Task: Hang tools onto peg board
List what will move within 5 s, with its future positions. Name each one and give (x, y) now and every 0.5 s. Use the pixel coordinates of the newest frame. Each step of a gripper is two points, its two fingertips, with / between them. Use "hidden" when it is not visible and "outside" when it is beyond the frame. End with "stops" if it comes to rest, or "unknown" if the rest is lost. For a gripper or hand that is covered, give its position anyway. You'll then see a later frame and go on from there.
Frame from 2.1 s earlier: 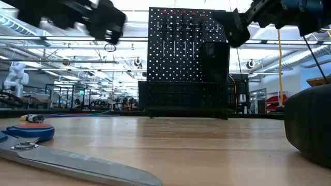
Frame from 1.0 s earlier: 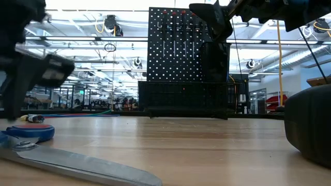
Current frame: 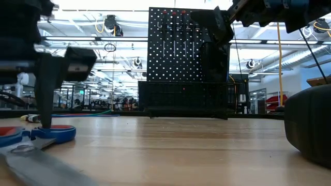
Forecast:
blue-handled scissors: (34, 152) (55, 150) (66, 103) (63, 35) hidden hidden hidden (122, 0) (121, 0) (121, 0) hidden
robot's left gripper: (52, 123)/(2, 134) (46, 157)/outside (34, 124)/(5, 127) (67, 24)/(49, 19) outside outside outside outside outside outside outside
robot's right gripper: outside/(189, 22) outside/(189, 22) outside/(189, 23) outside/(193, 16) outside outside outside outside outside outside outside

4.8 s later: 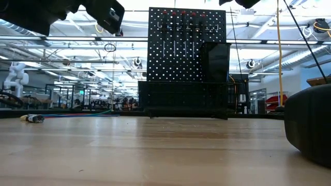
blue-handled scissors: hidden hidden hidden hidden (114, 2) (117, 2) (122, 2) (137, 32) (111, 106) (106, 111) (101, 116)
robot's left gripper: outside outside outside outside outside (123, 8)/(124, 9) (122, 15)/(122, 24) (124, 16)/(122, 34) (123, 24)/(123, 25) (102, 84)/(102, 84) (98, 103)/(98, 103)
robot's right gripper: outside outside outside outside outside (194, 12)/(190, 25) (193, 20)/(191, 32) (193, 20)/(191, 32) (193, 20)/(191, 32) (190, 28)/(189, 41) (181, 43)/(181, 55)

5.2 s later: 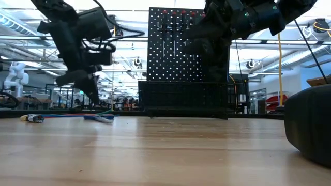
blue-handled scissors: (99, 118) (97, 119) (102, 121) (104, 123) (104, 122) (111, 123) (117, 125) (118, 125) (122, 124) (129, 124) (134, 125)
robot's left gripper: (99, 102)/(98, 103) (89, 119)/(88, 119) (89, 118)/(89, 118) (102, 99)/(102, 99) (85, 116)/(85, 116) (89, 116)/(89, 116) (93, 113)/(93, 113) (94, 112)/(94, 112) (97, 113)/(97, 113) (86, 124)/(86, 124) (89, 118)/(89, 118)
robot's right gripper: (181, 42)/(181, 54) (181, 43)/(181, 55) (181, 43)/(181, 55) (166, 57)/(168, 70) (109, 99)/(125, 103) (109, 112)/(126, 114) (106, 114)/(124, 116) (103, 127)/(121, 127) (113, 137)/(126, 131) (110, 128)/(123, 123) (105, 118)/(120, 116)

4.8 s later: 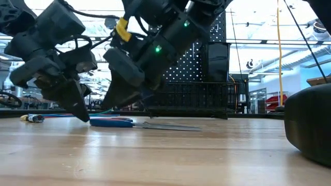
blue-handled scissors: (136, 125) (132, 125) (142, 123) (149, 118) (153, 123) (149, 123) (146, 123) (145, 123) (148, 123) (152, 123) (154, 111)
robot's left gripper: (88, 121)/(88, 121) (90, 118)/(90, 118) (91, 117)/(91, 117) (116, 87)/(116, 87) (103, 69)/(103, 69) (105, 74)/(103, 71) (106, 76)/(103, 71) (105, 77)/(103, 73) stops
robot's right gripper: (106, 113)/(120, 111) (107, 137)/(122, 132) (124, 144)/(130, 141) (128, 92)/(129, 92) (136, 87)/(137, 87) (127, 124)/(135, 121) (117, 111)/(125, 109) (119, 143)/(127, 138) (119, 124)/(124, 122) (123, 115)/(128, 113) (131, 145)/(136, 141)

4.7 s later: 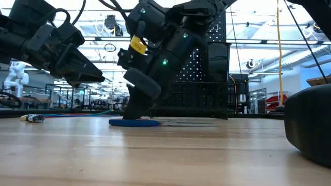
blue-handled scissors: (153, 123) (154, 103) (155, 83) (158, 73) (167, 103) (168, 113) (169, 119) (169, 119) (167, 120) (164, 121) (166, 122)
robot's left gripper: (105, 79)/(102, 75) (104, 80)/(102, 76) (108, 63)/(105, 57) (111, 54)/(110, 45) (121, 51)/(121, 43) (119, 65)/(120, 59) (130, 91)/(132, 89) (132, 93)/(132, 93) stops
robot's right gripper: (126, 129)/(132, 125) (134, 145)/(137, 142) (131, 100)/(134, 100) (131, 57)/(134, 58) (145, 40)/(146, 40) (182, 34)/(183, 35) (162, 99)/(162, 99) (158, 109)/(158, 109) (161, 118)/(161, 118) (155, 121)/(155, 121) (149, 81)/(152, 80)

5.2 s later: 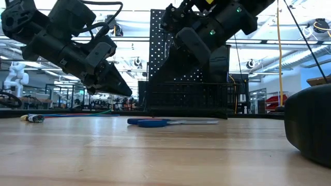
blue-handled scissors: (166, 122) (166, 122) (172, 123) (177, 123) (181, 123) (182, 123) (182, 121) (181, 113) (184, 122) (185, 126) (183, 126)
robot's left gripper: (132, 93)/(132, 93) (132, 93)/(132, 93) (132, 94)/(132, 94) (132, 93)/(132, 93) (132, 94)/(132, 94) (132, 94)/(132, 94) (132, 94)/(132, 94) (132, 88)/(132, 88) (131, 58)/(131, 58) (132, 80)/(132, 79) (133, 85)/(133, 84)
robot's right gripper: (151, 88)/(152, 87) (151, 115)/(152, 111) (157, 136)/(158, 132) (166, 138)/(168, 135) (156, 118)/(158, 117) (162, 138)/(163, 134) (164, 143)/(165, 139) (156, 107)/(157, 106) (167, 68)/(167, 68) (158, 100)/(158, 99) (153, 142)/(154, 136)

